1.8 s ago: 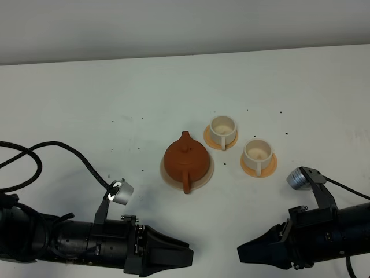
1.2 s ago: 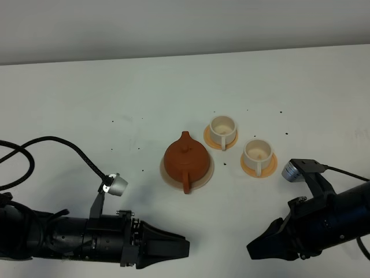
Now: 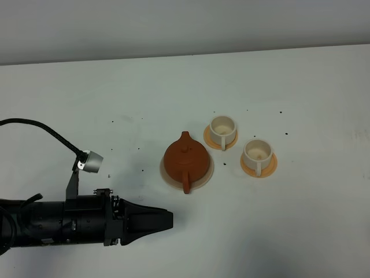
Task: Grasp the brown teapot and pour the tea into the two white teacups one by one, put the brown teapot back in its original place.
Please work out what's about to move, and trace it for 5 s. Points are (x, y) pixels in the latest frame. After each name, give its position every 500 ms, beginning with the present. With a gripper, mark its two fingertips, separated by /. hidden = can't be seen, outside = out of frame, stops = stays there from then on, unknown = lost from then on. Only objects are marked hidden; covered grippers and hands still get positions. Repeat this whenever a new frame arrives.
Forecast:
left gripper: (173, 221)/(169, 216) (173, 226)/(169, 220) (172, 228)/(168, 222) (167, 193)/(165, 188) (161, 159)/(162, 154) (166, 166)/(157, 163) (177, 182)/(158, 181) (189, 183)/(171, 183) (197, 180)/(180, 182) (192, 176)/(177, 178) (190, 175)/(174, 177)

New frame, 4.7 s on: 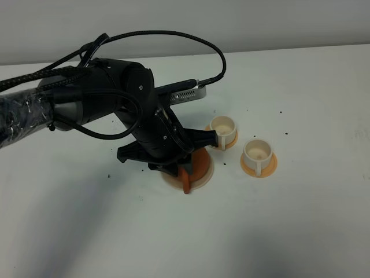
brown teapot: (186, 161) (186, 161) (186, 161) (186, 161) (186, 161) (186, 161) (186, 161) (186, 161) (184, 159) (181, 155) (179, 153)
left gripper: (190, 174)/(175, 175) (191, 176)/(174, 178) (191, 179)/(172, 180) (192, 181)/(171, 182) (192, 180)/(173, 182) (191, 181)/(175, 182) (188, 181)/(181, 182) (184, 182)/(176, 182) (179, 178)/(171, 178) (173, 173)/(165, 172) (167, 169)/(160, 167)

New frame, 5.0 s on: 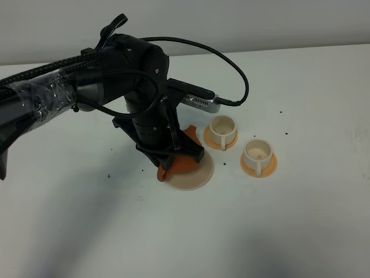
brown teapot: (179, 153) (176, 138) (180, 118) (196, 107) (215, 102) (226, 102) (233, 106) (235, 108) (237, 111) (233, 108) (234, 109)
left gripper: (166, 169)/(160, 167) (157, 151)/(151, 147) (156, 128)/(152, 123) (173, 115)/(170, 109) (192, 106)/(191, 101) (202, 103)/(201, 98) (209, 103)/(209, 98) (212, 102)/(212, 97) (214, 101)/(215, 96) (211, 97)/(211, 92) (213, 96)/(214, 90)

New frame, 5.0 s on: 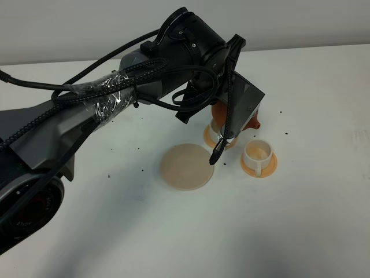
brown teapot: (234, 109) (232, 112) (233, 112) (232, 109) (234, 107) (238, 105) (240, 104) (241, 102) (244, 99) (245, 98) (246, 96)
left gripper: (213, 96)/(214, 90) (213, 96)/(215, 91) (215, 94)/(217, 90) (215, 91)/(218, 86) (218, 88)/(221, 83) (223, 85)/(227, 81) (226, 83)/(230, 79) (228, 81)/(232, 77) (232, 78)/(236, 74) (233, 77)/(238, 73) (236, 75)/(240, 71)

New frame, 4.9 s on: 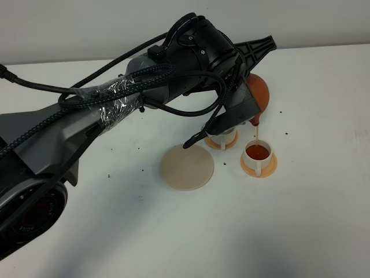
brown teapot: (246, 97) (247, 93) (248, 93) (246, 98) (244, 103) (240, 109) (234, 116) (241, 137) (246, 150) (240, 164) (220, 147)
left gripper: (235, 75)/(240, 72) (238, 72)/(242, 68) (238, 71)/(243, 68) (234, 77)/(238, 73) (230, 83)/(233, 79) (222, 92)/(225, 88) (210, 107)/(211, 102) (217, 141)/(214, 136) (221, 158)/(216, 153) (214, 173)/(209, 168) (195, 154)/(191, 149)

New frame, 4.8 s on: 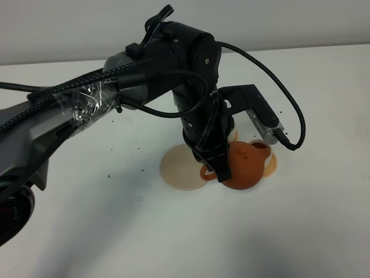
brown teapot: (240, 165) (199, 128) (170, 98) (177, 94) (189, 93) (198, 93) (199, 96) (201, 96) (204, 93) (209, 90) (213, 86)
left gripper: (214, 173)/(209, 168) (175, 134)/(172, 129) (147, 101)/(145, 96) (155, 91)/(155, 86) (169, 85)/(170, 80) (180, 81)/(181, 76) (183, 81)/(185, 77) (186, 80)/(189, 76) (191, 75)/(195, 72) (199, 71)/(203, 68) (204, 66)/(208, 63)

